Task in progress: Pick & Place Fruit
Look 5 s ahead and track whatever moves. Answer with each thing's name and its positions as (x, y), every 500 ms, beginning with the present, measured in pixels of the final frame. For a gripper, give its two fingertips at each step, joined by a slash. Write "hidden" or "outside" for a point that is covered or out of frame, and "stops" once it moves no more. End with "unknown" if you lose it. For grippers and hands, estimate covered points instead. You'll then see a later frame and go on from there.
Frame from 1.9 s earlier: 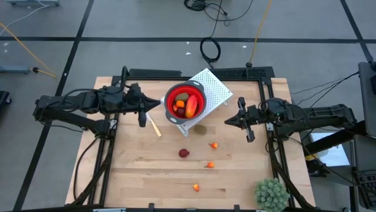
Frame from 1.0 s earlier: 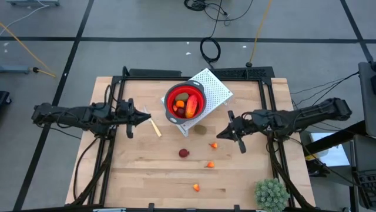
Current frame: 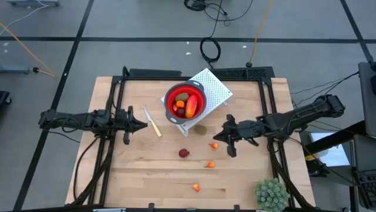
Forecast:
robot's right gripper: (213, 138)/(213, 138) (215, 146)/(215, 146) (220, 148)/(219, 147) (220, 150)/(219, 143) (216, 151)/(215, 144) (214, 156)/(213, 148) (212, 154)/(211, 144) (215, 152)/(215, 143) (216, 151)/(217, 141) (219, 150)/(221, 141) (219, 150)/(221, 144)

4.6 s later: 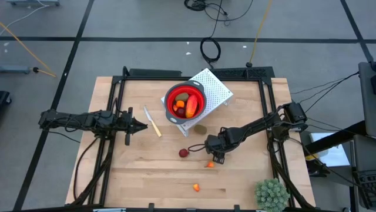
small orange pear-shaped fruit: hidden hidden hidden (210, 138) (203, 124) (199, 112) (195, 99) (195, 95) (194, 95) stops
robot's left gripper: (148, 127)/(148, 128) (148, 127)/(148, 128) (148, 127)/(148, 127) (148, 127)/(148, 128) (148, 126)/(148, 127) (148, 125)/(148, 126) (148, 122)/(148, 123) (147, 120)/(147, 121) (146, 109)/(146, 110) (168, 102)/(168, 104) (183, 94)/(186, 101)
robot's right gripper: (219, 151)/(221, 142) (219, 149)/(221, 144) (219, 149)/(221, 145) (204, 142)/(205, 139) (202, 130)/(201, 126) (198, 118)/(199, 113) (192, 100)/(194, 96) (192, 93)/(194, 89) (191, 96)/(193, 92) (191, 96)/(193, 92) (192, 99)/(193, 95)

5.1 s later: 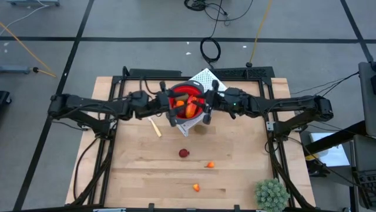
small orange pear-shaped fruit: (193, 99) (191, 102) (190, 102) (190, 102) (190, 102) (190, 102) (185, 100) (182, 98) hidden hidden hidden
robot's left gripper: (187, 93)/(190, 102) (194, 94)/(197, 106) (195, 95)/(197, 104) (196, 100)/(197, 101) (197, 100)/(197, 100) (196, 97)/(196, 97) (189, 91)/(189, 91) (184, 92)/(184, 92) (180, 98)/(180, 98) (179, 103)/(179, 103) (180, 104)/(180, 104)
robot's right gripper: (191, 101)/(192, 97) (189, 105)/(190, 100) (189, 105)/(190, 100) (189, 105)/(190, 100) (189, 105)/(190, 100) (190, 108)/(192, 98) (197, 104)/(200, 96) (204, 100)/(204, 99) stops

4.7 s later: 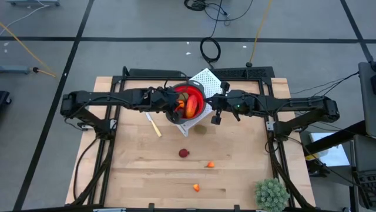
robot's left gripper: (179, 103)/(179, 103) (180, 104)/(180, 104) (179, 101)/(181, 104) (167, 87)/(170, 91) (168, 94)/(168, 94) (163, 93)/(163, 93) (150, 97)/(150, 97) (143, 96)/(143, 96) (138, 95)/(138, 95) stops
robot's right gripper: (204, 99)/(204, 99) (204, 99)/(204, 99) (204, 100)/(204, 100) (207, 116)/(207, 116) (212, 130)/(212, 130) (214, 136)/(214, 136) (207, 140)/(207, 140) (207, 143)/(207, 138) (203, 140)/(205, 132) (203, 140)/(205, 132) (201, 137)/(204, 126)

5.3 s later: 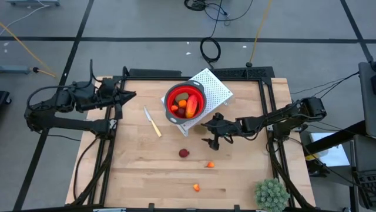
brown kiwi: (200, 130) (200, 130) (200, 130) (200, 130) (201, 131) (201, 134) (201, 136) (201, 131) (201, 124) (205, 112) (208, 101)
robot's left gripper: (138, 93)/(138, 93) (138, 93)/(138, 93) (138, 93)/(138, 93) (138, 93)/(138, 93) (138, 92)/(138, 93) (138, 93)/(138, 93) (138, 94)/(138, 94) (139, 94)/(139, 94) (156, 91)/(157, 93) (177, 88)/(179, 94) (192, 86)/(195, 97)
robot's right gripper: (201, 139)/(204, 125) (199, 138)/(202, 123) (199, 138)/(202, 124) (198, 139)/(201, 125) (198, 139)/(202, 126) (199, 136)/(201, 128) (204, 143)/(205, 136) (203, 141)/(204, 136) (202, 129)/(203, 122) (206, 112)/(209, 103) (209, 100)/(214, 92)

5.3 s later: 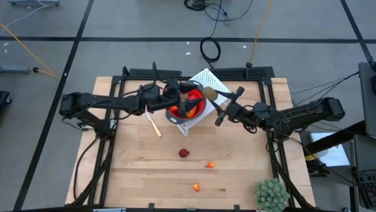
brown kiwi: (210, 94) (206, 93) (201, 92) (200, 92) (200, 91) (195, 92) (187, 96) (181, 99) stops
robot's left gripper: (198, 86)/(202, 98) (201, 85)/(207, 98) (201, 84)/(207, 96) (201, 82)/(206, 91) (202, 84)/(205, 89) (200, 81)/(203, 86) (187, 84)/(191, 88) (181, 92)/(185, 94) (181, 92)/(186, 96) (180, 93)/(186, 97) (181, 96)/(187, 99)
robot's right gripper: (209, 98)/(214, 91) (208, 96)/(214, 89) (200, 98)/(205, 90) (200, 97)/(205, 89) (201, 96)/(207, 87) (204, 98)/(213, 88) stops

